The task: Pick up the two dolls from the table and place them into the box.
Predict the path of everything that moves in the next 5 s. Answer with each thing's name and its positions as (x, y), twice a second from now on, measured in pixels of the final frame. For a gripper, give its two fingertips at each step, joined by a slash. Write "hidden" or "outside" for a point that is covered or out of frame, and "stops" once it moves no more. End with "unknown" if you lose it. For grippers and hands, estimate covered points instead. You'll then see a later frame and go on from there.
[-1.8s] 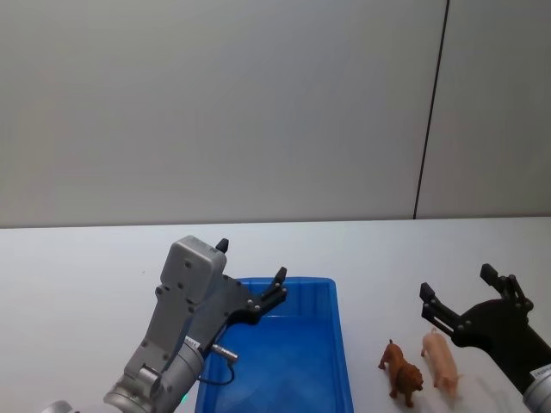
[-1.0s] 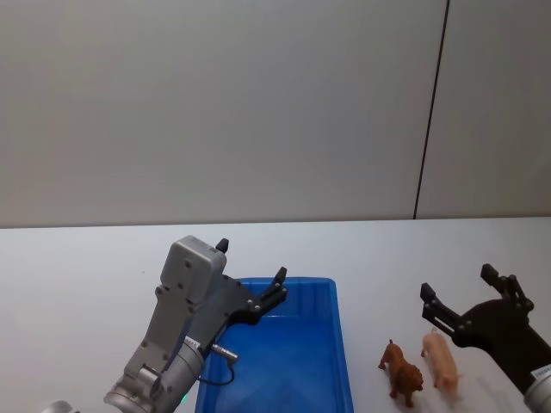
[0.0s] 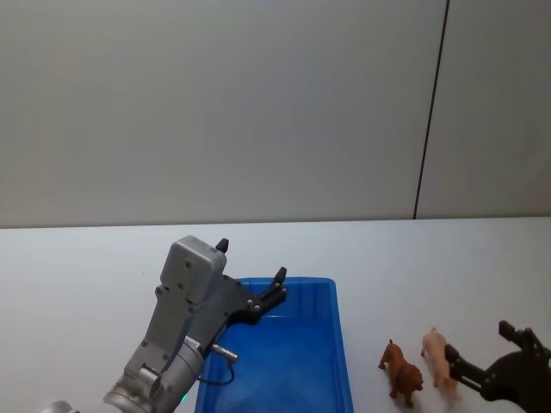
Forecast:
pink toy pig: (441, 361) (441, 361) (441, 361) (444, 359) (443, 339) (431, 303) (390, 254) (332, 264) (280, 329) (250, 379) (250, 379)
right gripper: (449, 347)/(503, 323) (441, 367)/(493, 345) (434, 378)/(480, 359) (439, 375)/(470, 364) (445, 356)/(467, 349) (440, 323)/(460, 317) (401, 276)/(422, 269) (343, 270)/(362, 260) (302, 289)/(327, 268) (302, 300)/(341, 268) (337, 311)/(384, 280)

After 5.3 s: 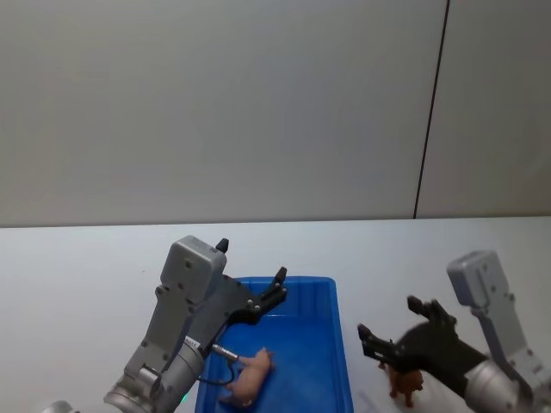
brown toy lion: (401, 372) (401, 372) (402, 370) (400, 357) (382, 322) (354, 300) (290, 326) (282, 336) stops
left gripper: (226, 240)/(284, 268) (226, 240)/(284, 268) (226, 240)/(284, 268) (226, 240)/(284, 268) (226, 240)/(284, 268) (226, 240)/(284, 268) (226, 240)/(284, 268) (226, 240)/(284, 268) (211, 251)/(271, 278) (188, 270)/(249, 296) (139, 321)/(202, 344)
right gripper: (361, 327)/(411, 299) (376, 369)/(424, 345) (382, 388)/(423, 370) (387, 366)/(420, 359) (369, 333)/(404, 326) (346, 309)/(382, 298) (301, 317)/(336, 290) (317, 321)/(362, 286) (345, 328)/(391, 293) (369, 333)/(415, 298) (373, 335)/(419, 299)

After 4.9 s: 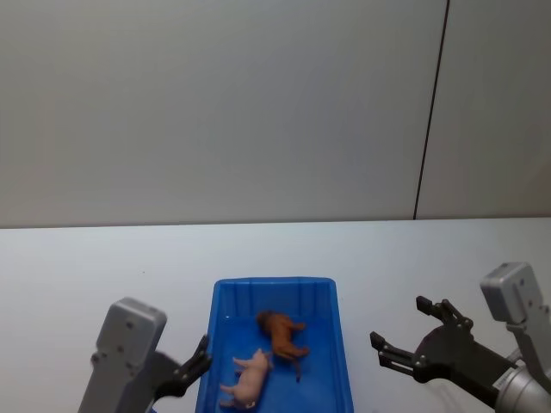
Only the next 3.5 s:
blue toy: (143, 411) hidden (143, 411) (143, 411) (137, 411) (140, 377) (199, 318) hidden
left gripper: (144, 312)/(206, 336) (122, 354)/(185, 376) (110, 374)/(173, 392) (108, 389)/(170, 407) (122, 400)/(161, 409) (130, 357)/(164, 366) (189, 298)/(223, 312) (234, 261)/(280, 285)

